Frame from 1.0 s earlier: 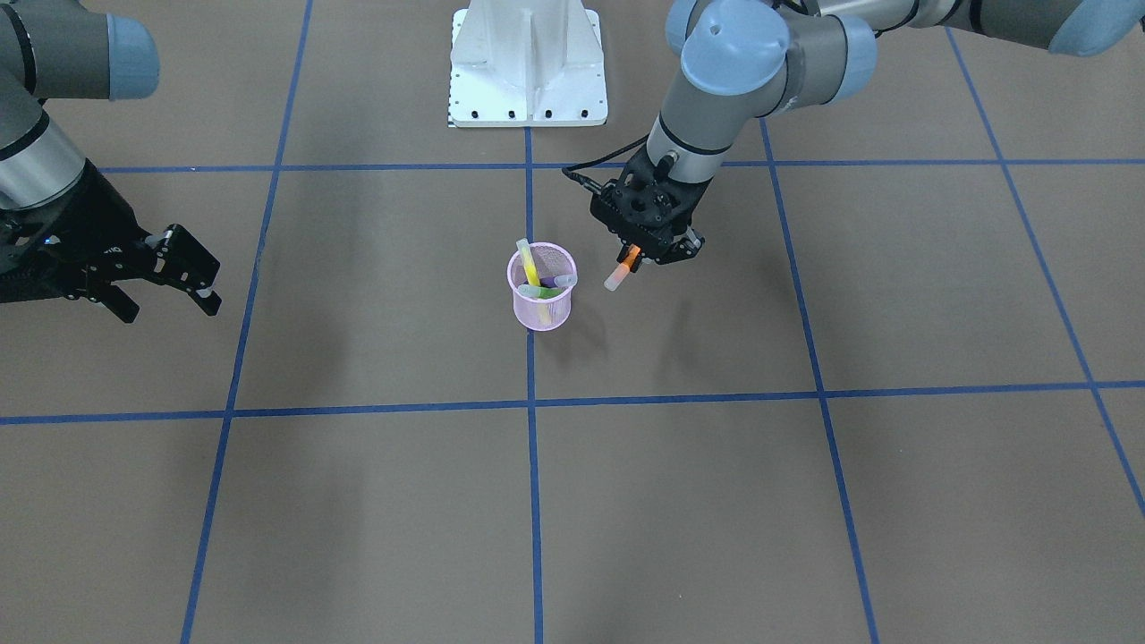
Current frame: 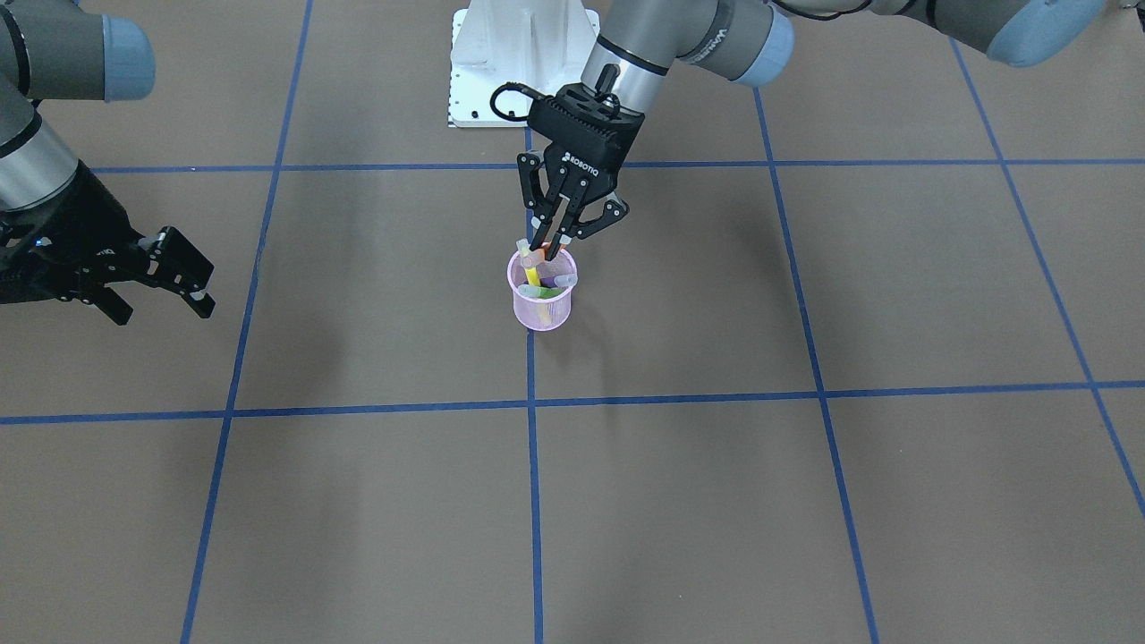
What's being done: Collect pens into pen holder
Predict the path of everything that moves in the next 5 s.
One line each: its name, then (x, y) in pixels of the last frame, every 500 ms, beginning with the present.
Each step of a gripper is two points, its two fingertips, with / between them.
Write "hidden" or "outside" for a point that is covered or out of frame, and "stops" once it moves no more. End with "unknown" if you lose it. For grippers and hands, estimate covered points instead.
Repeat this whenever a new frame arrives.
orange highlighter pen: (546, 252) (547, 261) (549, 271) stops
robot's left gripper: (547, 258)/(536, 251) (529, 272)/(518, 266) (535, 278)/(522, 270) (554, 274)/(509, 246) (691, 279)/(625, 243) (865, 283)/(796, 260) (1050, 282)/(975, 270) outside/(1091, 270) outside outside outside
robot's right gripper: (209, 313)/(132, 320) (208, 315)/(131, 321) (208, 315)/(131, 321) (206, 316)/(129, 322) (177, 319)/(98, 325) (65, 332)/outside outside outside outside outside outside

